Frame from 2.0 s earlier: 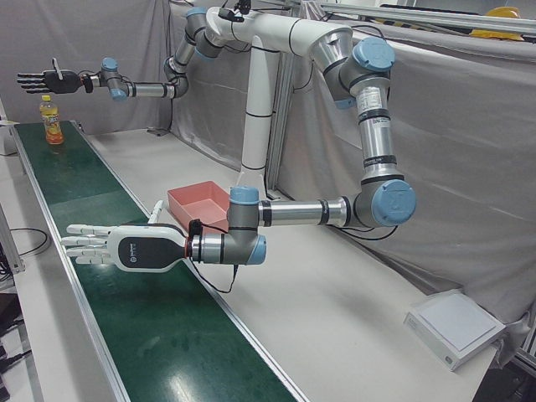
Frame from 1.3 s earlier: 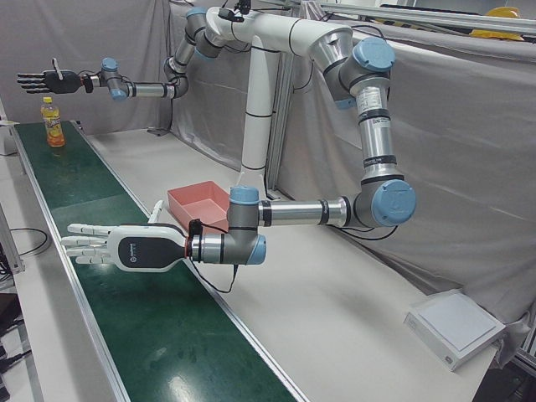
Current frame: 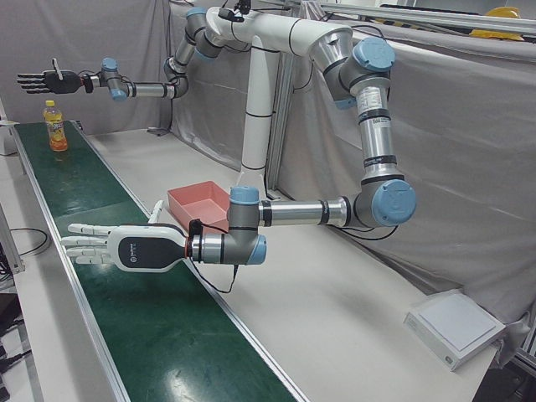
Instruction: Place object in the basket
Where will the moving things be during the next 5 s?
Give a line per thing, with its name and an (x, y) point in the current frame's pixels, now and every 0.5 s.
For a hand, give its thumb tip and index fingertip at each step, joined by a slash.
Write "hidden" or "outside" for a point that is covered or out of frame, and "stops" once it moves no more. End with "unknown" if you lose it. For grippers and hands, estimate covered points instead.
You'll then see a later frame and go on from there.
orange drink bottle with yellow cap: (55, 126) (56, 128) (57, 130) (58, 131) (59, 133) (60, 135) (62, 137) (63, 139) (65, 140) (66, 142) (67, 144)

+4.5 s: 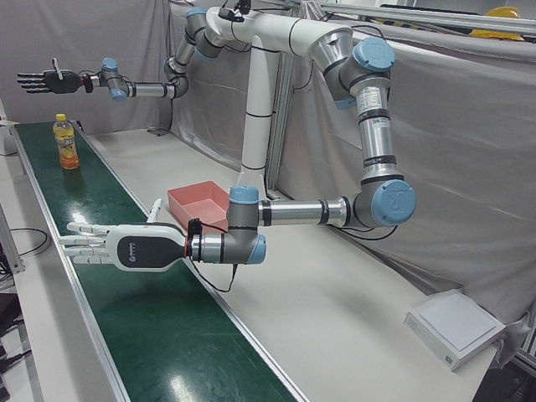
orange drink bottle with yellow cap: (66, 142) (67, 144) (68, 146) (69, 148) (71, 150) (73, 152) (74, 154) (76, 157) (77, 159) (79, 161) (80, 164)

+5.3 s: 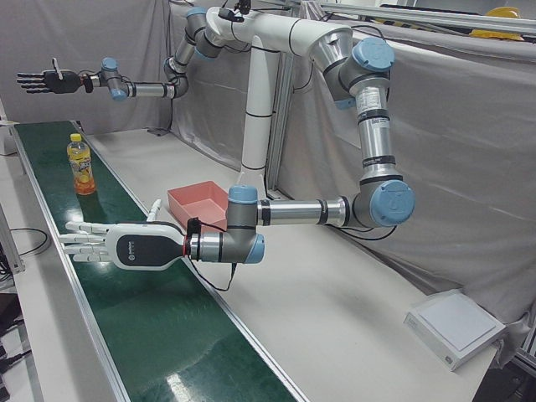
orange drink bottle with yellow cap: (81, 165) (83, 167) (85, 170) (86, 173) (88, 176) (90, 179) (92, 182) (94, 185) (96, 188) (98, 192) (101, 195)
right robot hand: (159, 200)/(66, 225) (159, 199)/(66, 224) (158, 199)/(66, 224) (158, 199)/(67, 223) (155, 196)/(65, 220) (149, 192)/(62, 213) (144, 187)/(58, 206) (139, 185)/(55, 202) (136, 184)/(53, 201) (133, 183)/(51, 199) (132, 181)/(52, 196)

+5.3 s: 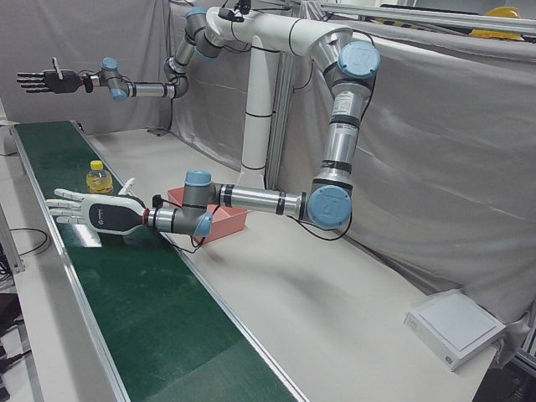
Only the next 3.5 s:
orange drink bottle with yellow cap: (102, 197) (107, 185) (111, 173) (120, 163) (141, 156) (162, 155) (182, 157) (193, 162)
right robot hand: (133, 179)/(55, 192) (132, 171)/(70, 178) (131, 162)/(86, 164) (134, 154)/(102, 152) (154, 148)/(124, 146) (175, 147)/(149, 145) (196, 149)/(170, 148) (210, 150)/(176, 155)

